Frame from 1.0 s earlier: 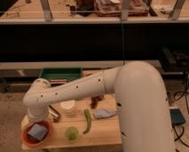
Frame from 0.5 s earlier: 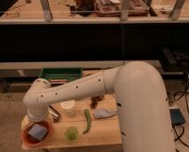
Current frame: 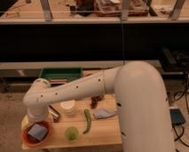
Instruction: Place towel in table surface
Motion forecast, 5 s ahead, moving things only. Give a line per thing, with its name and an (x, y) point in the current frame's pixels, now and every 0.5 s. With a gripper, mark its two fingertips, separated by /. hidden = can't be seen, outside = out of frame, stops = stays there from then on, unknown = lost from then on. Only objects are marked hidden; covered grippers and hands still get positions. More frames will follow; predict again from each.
robot's right gripper: (48, 122)/(21, 131) (48, 122)/(21, 131) (48, 122)/(21, 131) (50, 122)/(24, 130) (70, 122)/(44, 126) (93, 125)/(69, 124) (105, 125)/(82, 122) (107, 123)/(84, 120) (116, 108)/(95, 104) (120, 105)/(100, 101) (121, 113)/(102, 108)

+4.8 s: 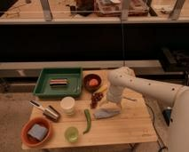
gray-blue crumpled towel: (106, 114) (106, 114) (105, 114) (102, 115) (106, 108) (108, 103) (107, 103) (105, 112) (103, 119) (103, 119) (102, 121)
robot's right gripper: (120, 111)/(100, 106) (120, 115)/(101, 110) (112, 117)/(99, 113) (104, 114)/(102, 114) (107, 108)/(105, 108) (112, 103)/(111, 102) (110, 103)/(108, 103) (107, 112)/(105, 111) (108, 121)/(98, 117) (113, 122)/(95, 115) (112, 121)/(93, 114)

